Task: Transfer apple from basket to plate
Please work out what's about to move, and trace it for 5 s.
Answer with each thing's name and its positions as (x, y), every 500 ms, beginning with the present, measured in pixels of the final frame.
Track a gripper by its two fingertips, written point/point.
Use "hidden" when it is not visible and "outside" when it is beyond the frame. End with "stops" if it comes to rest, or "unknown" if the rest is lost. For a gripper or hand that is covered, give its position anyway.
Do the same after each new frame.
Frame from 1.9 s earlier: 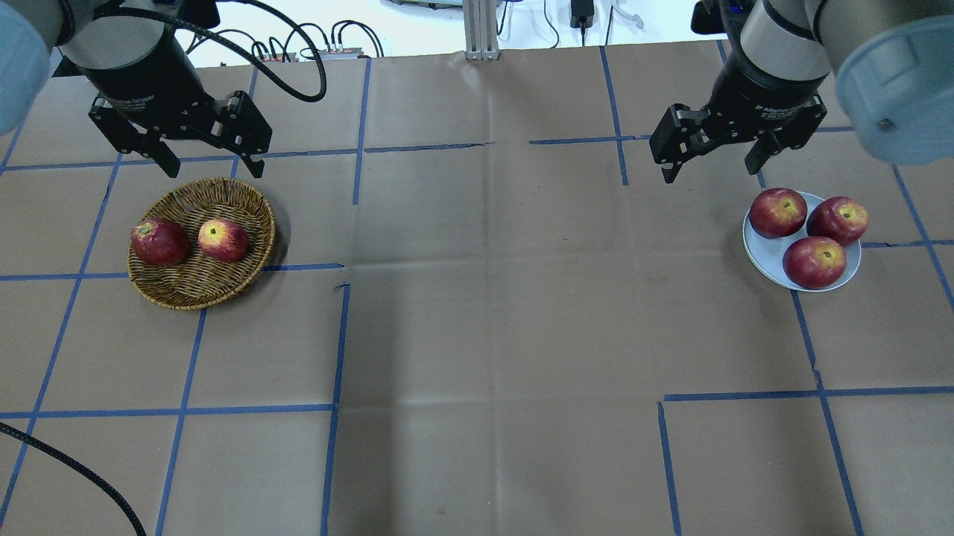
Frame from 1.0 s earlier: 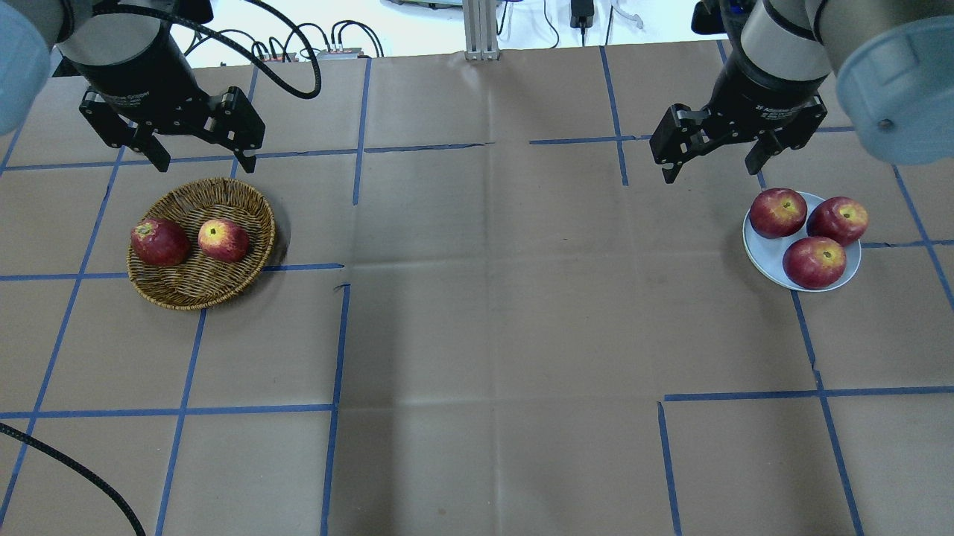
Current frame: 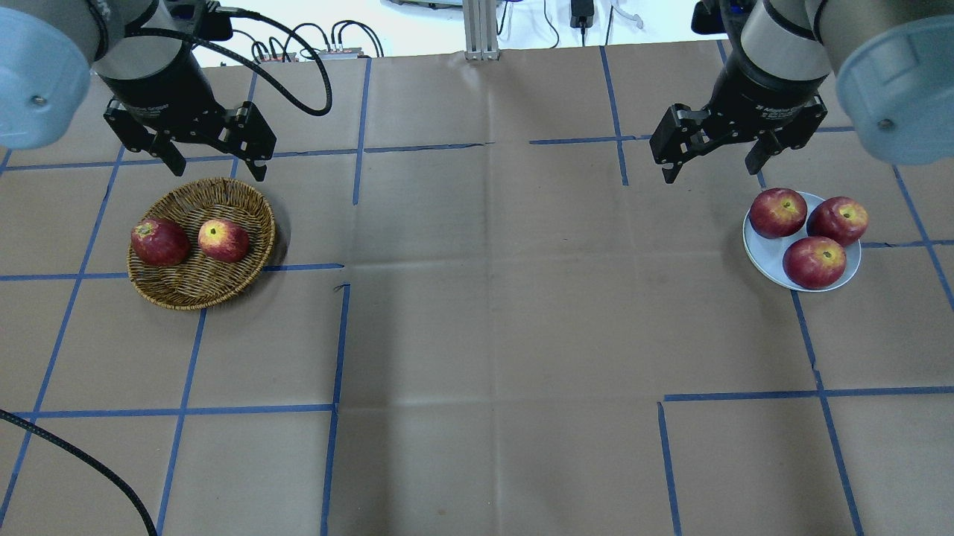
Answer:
red-yellow apple: (222, 240) (222, 240) (222, 240) (222, 240) (224, 240) (221, 232) (331, 238) (456, 255) (487, 259) stops
robot's left gripper: (186, 169)/(260, 174) (194, 151)/(257, 161) (164, 202)/(218, 206) (191, 226)/(242, 228) (202, 236)/(248, 237) (210, 231)/(238, 232) (308, 227)/(338, 231) (440, 248)/(469, 253) (473, 254)/(501, 259) (473, 247)/(503, 252) (457, 221)/(510, 228)

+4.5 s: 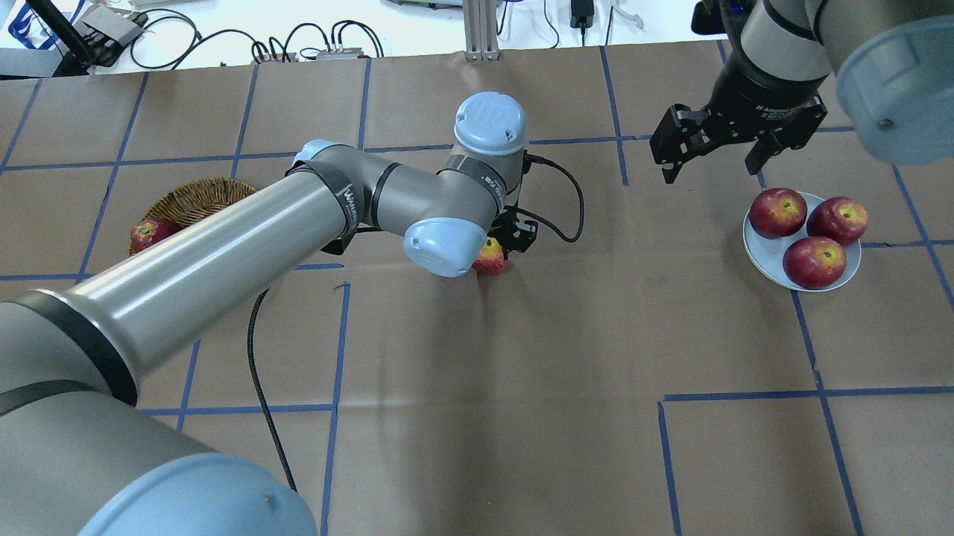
red-yellow apple: (489, 255) (489, 254) (490, 253) (490, 252) (490, 252) (490, 252) (490, 252) (489, 254) (490, 249) (494, 226) (562, 184)
robot's left gripper: (473, 248)/(503, 253) (460, 226)/(512, 234) (373, 170)/(433, 173) (233, 158)/(308, 157) (202, 165)/(281, 162) (204, 166)/(282, 163) (206, 167)/(283, 164) (209, 167)/(285, 164) (187, 156)/(266, 157) (187, 154)/(266, 155) (197, 159)/(275, 159)
robot's right gripper: (670, 175)/(746, 168) (670, 175)/(746, 168) (669, 176)/(745, 168) (646, 175)/(722, 168) (533, 198)/(602, 191) (470, 225)/(528, 219) (465, 247)/(516, 240) (468, 257)/(517, 248) (476, 255)/(512, 249) (475, 230)/(506, 225) (536, 181)/(571, 175)

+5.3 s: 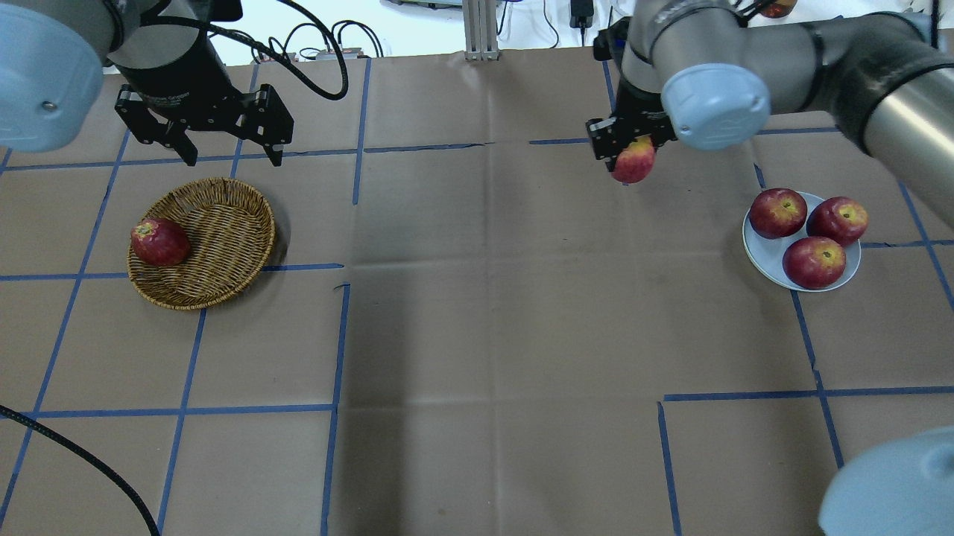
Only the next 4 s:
red-yellow apple: (630, 159) (714, 174) (797, 188) (836, 198) (830, 205) (827, 214) stops
robot's right gripper: (614, 164)/(649, 156) (761, 182)/(795, 171) (823, 201)/(853, 190) (815, 209)/(844, 198) (809, 213)/(844, 199) (810, 207)/(858, 187) (796, 169)/(852, 150) (757, 167)/(826, 152) (691, 181)/(768, 168)

